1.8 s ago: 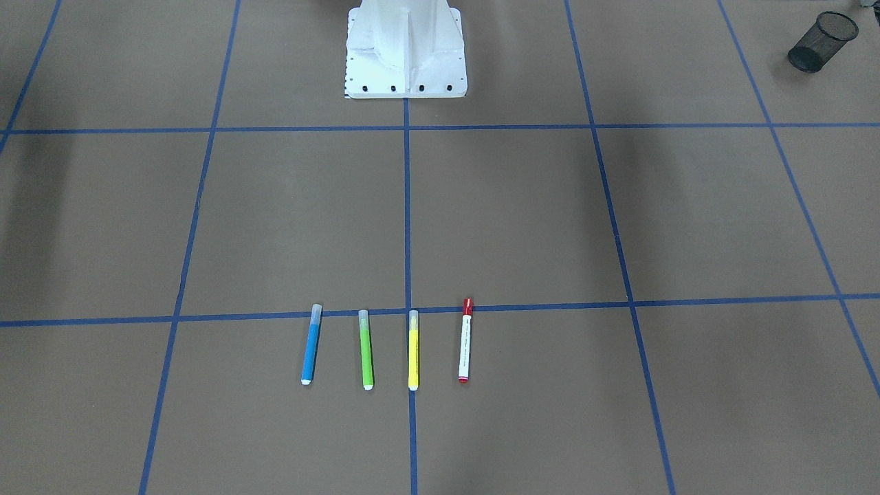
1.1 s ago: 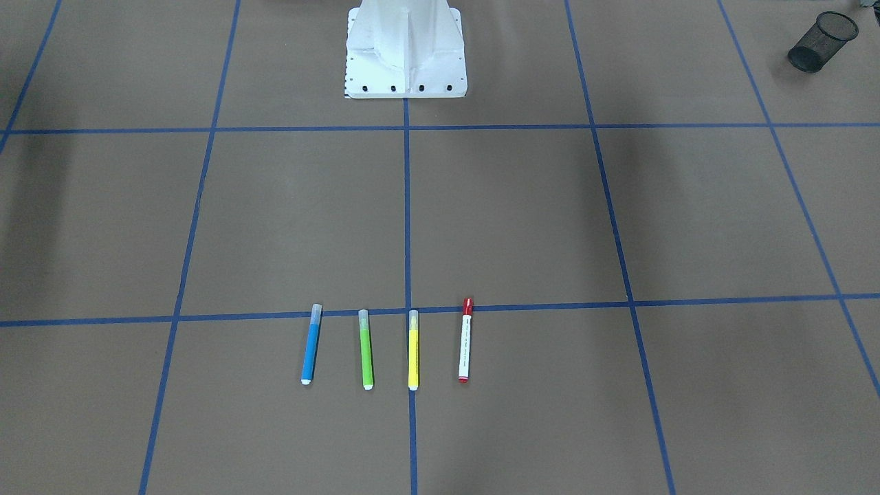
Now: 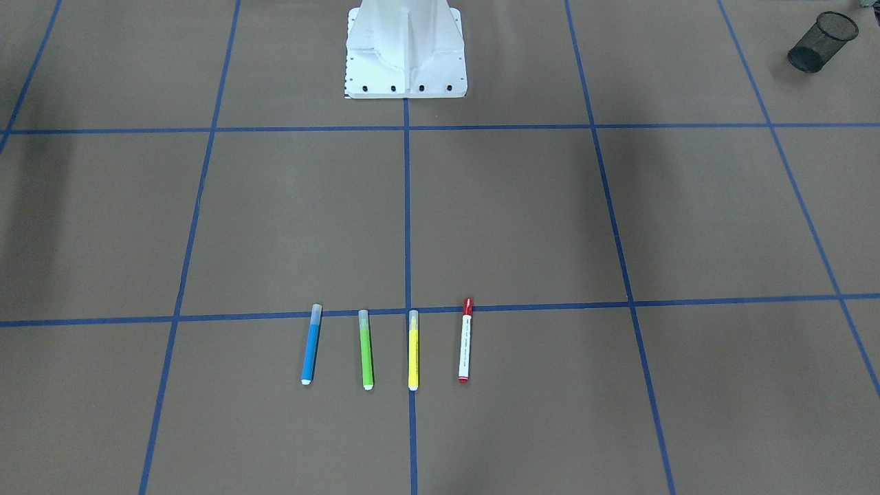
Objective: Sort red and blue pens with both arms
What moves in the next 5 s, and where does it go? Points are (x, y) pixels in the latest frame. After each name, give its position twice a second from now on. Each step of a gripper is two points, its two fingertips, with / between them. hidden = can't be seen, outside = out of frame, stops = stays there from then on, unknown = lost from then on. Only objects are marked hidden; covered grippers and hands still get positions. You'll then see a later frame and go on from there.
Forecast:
robot's left gripper: outside outside outside outside outside outside outside outside outside outside (842, 243)/(790, 239)

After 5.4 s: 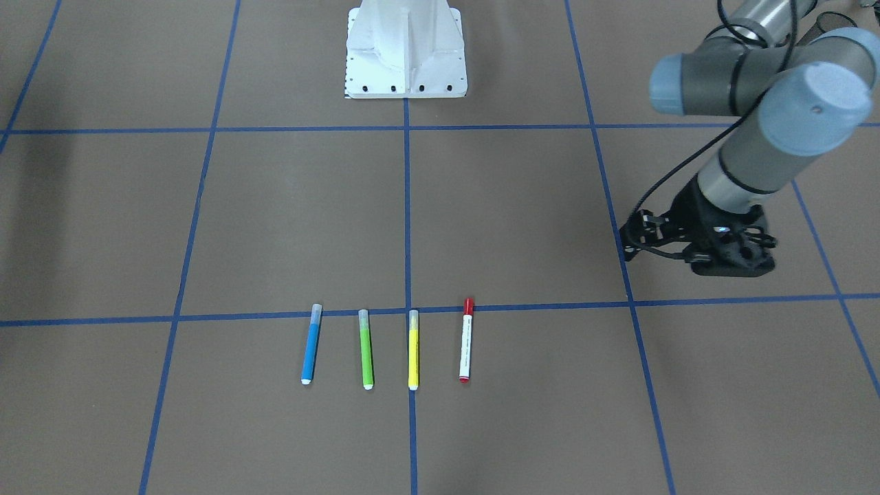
robot's left gripper: (682, 260)/(627, 258) (590, 296)/(534, 292) (541, 330)/(486, 323) (504, 321)/(453, 312) (491, 322)/(449, 313) (481, 327)/(446, 320) (480, 327)/(446, 321) (477, 325)/(448, 319) stops

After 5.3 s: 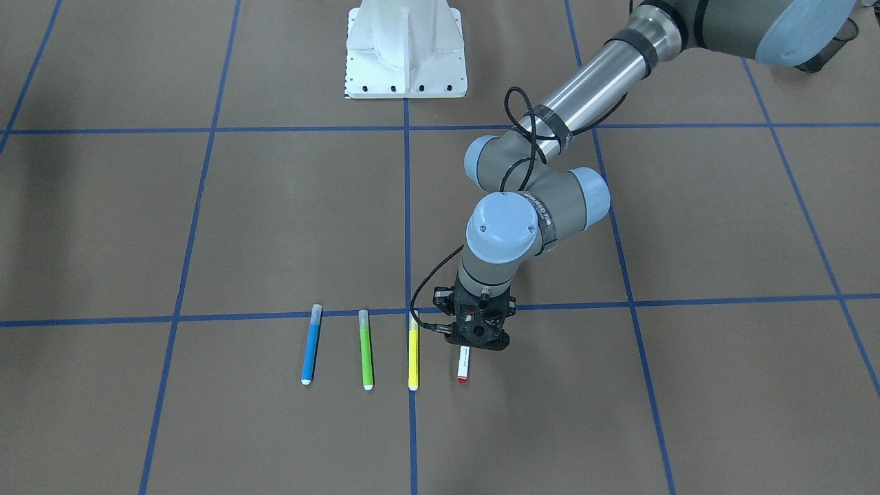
red-capped white marker: (465, 341) (482, 355) (503, 369) (560, 373) (608, 377) (626, 380) (643, 382) (652, 384) stops
robot's left gripper: (467, 322)/(458, 321) (467, 327)/(458, 325) (501, 347)/(491, 347) (551, 359)/(541, 358) (607, 351)/(598, 351) (631, 354)/(622, 355) (642, 358)/(633, 359) (643, 358)/(634, 359) stops
robot's right gripper: outside outside outside (42, 248)/outside (169, 260)/(104, 257) (283, 293)/(227, 289) (340, 307)/(287, 302) (333, 310)/(283, 305) (319, 318)/(277, 314) (323, 315)/(284, 312) (326, 310)/(292, 308)

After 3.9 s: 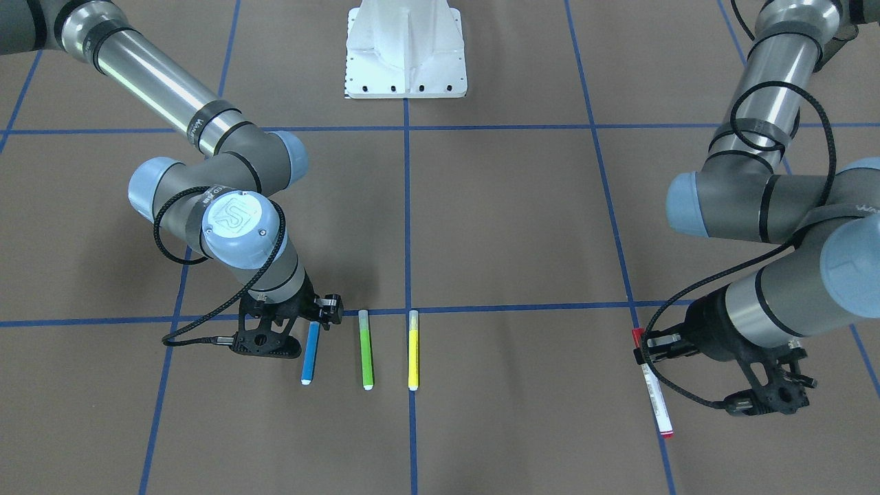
red-capped white marker: (652, 384) (654, 384) (657, 385) (659, 385) (659, 385) (660, 385) (662, 385) (676, 380) (734, 355) (793, 318) (857, 257)
blue pen: (311, 344) (311, 344) (311, 344) (311, 344) (312, 344) (313, 344) (315, 345) (300, 342) (221, 328) (166, 318) hidden
robot's left gripper: (644, 357)/(635, 358) (646, 358)/(637, 358) (650, 358)/(641, 359) (650, 358)/(641, 359) (650, 358)/(642, 359) (650, 358)/(642, 359) (651, 358)/(642, 359) (657, 357)/(648, 358) (691, 340)/(683, 341) (798, 306)/(790, 306) (874, 266)/(866, 266)
robot's right gripper: (320, 317)/(277, 313) (321, 316)/(282, 313) (326, 310)/(292, 308) (324, 311)/(297, 308) (320, 311)/(304, 309) (320, 310)/(302, 309) (315, 311)/(306, 310) (316, 308)/(307, 307) (253, 289)/(243, 288) (144, 259)/(133, 257) outside

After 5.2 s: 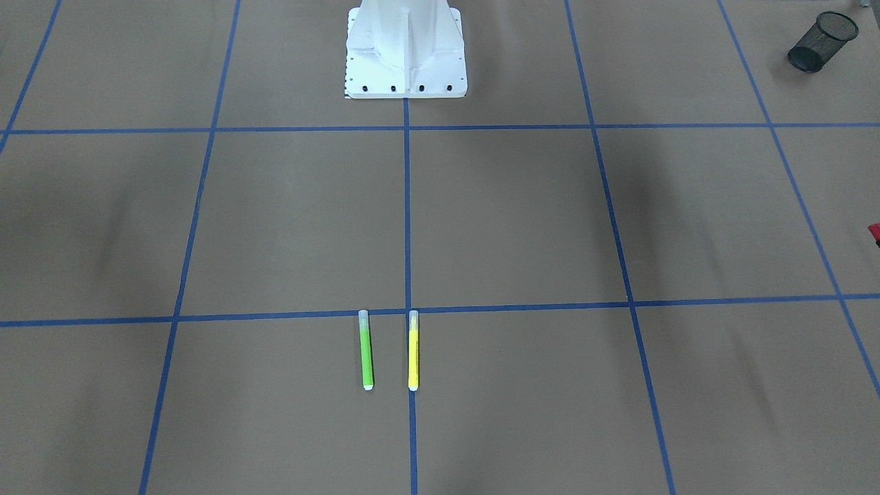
red-capped white marker: (877, 237) (877, 183) (877, 131) (877, 93) hidden hidden hidden hidden hidden hidden (850, 7)
robot's left gripper: (879, 250)/(872, 251) outside (859, 115)/(855, 117) outside/(877, 101) outside outside outside outside outside outside outside

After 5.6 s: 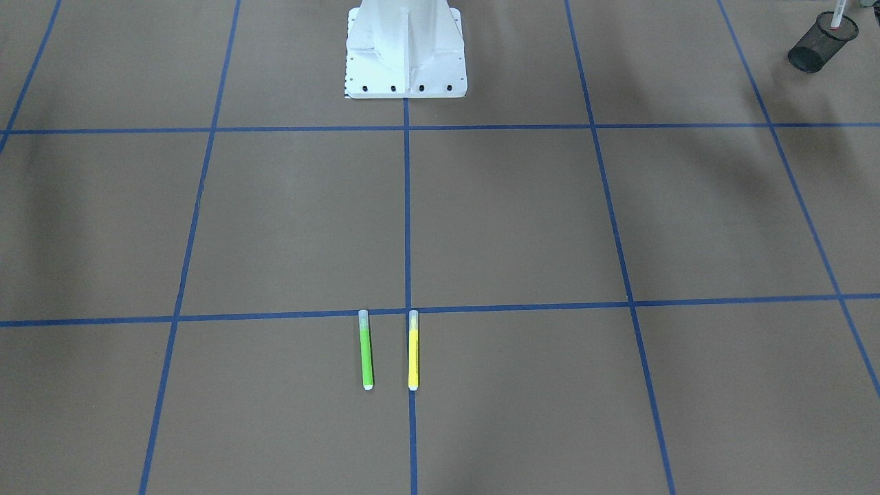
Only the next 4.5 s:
red-capped white marker: (840, 8) (835, 17) (829, 25) (825, 32) stops
robot's left gripper: outside outside outside outside outside/(877, 7) outside outside outside outside outside

